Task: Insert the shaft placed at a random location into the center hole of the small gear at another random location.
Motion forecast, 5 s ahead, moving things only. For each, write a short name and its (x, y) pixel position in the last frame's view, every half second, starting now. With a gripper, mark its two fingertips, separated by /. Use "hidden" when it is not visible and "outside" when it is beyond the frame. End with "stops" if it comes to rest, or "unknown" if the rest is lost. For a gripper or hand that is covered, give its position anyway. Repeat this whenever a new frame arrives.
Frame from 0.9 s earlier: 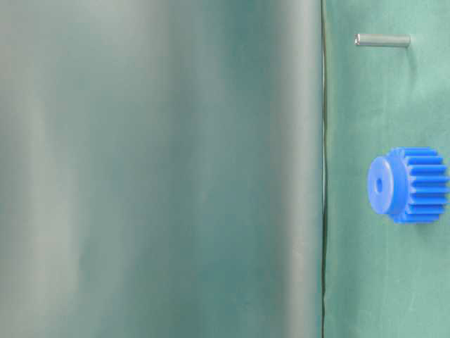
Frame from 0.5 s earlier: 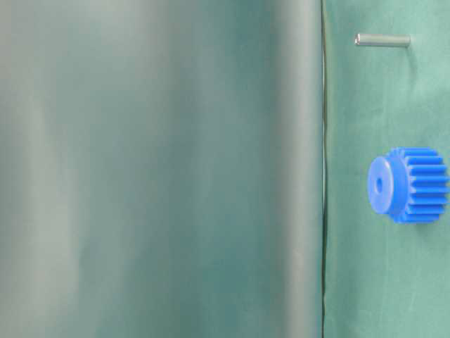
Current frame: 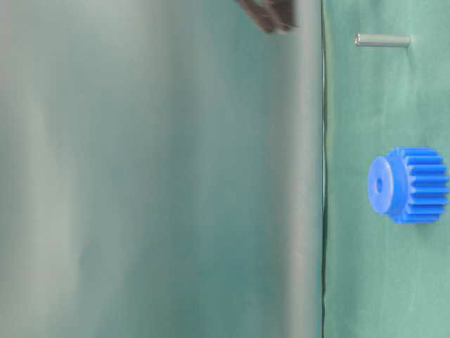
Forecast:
silver metal shaft: (382, 40) (382, 40) (382, 40) (382, 42) (315, 49) (316, 90) (317, 175) (336, 192) (344, 190) (323, 188) (319, 189)
black robot gripper: (290, 29)/(271, 30) (360, 47)/(339, 46) (366, 53)/(357, 53) (364, 54)/(356, 54) (296, 63)/(289, 63) (294, 106)/(288, 105) (296, 191)/(290, 189) (316, 211)/(309, 208) (324, 211)/(317, 208) (301, 208)/(296, 205) (297, 207)/(291, 204)

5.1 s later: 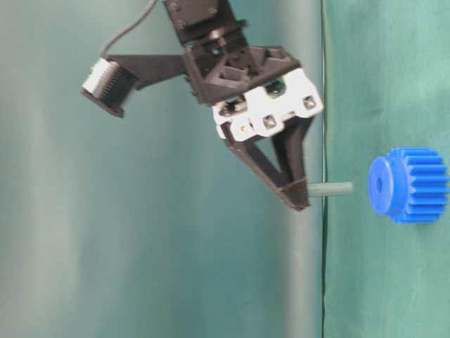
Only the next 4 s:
silver metal shaft: (325, 189) (361, 187) (379, 187) (395, 185) stops
black robot gripper: (303, 207)/(297, 204) (340, 206)/(333, 203) (359, 204)/(351, 201) (377, 202)/(369, 199) (378, 203)/(367, 198) (378, 196)/(351, 184) (343, 148)/(319, 143) (308, 101)/(287, 101) (287, 73)/(268, 77)

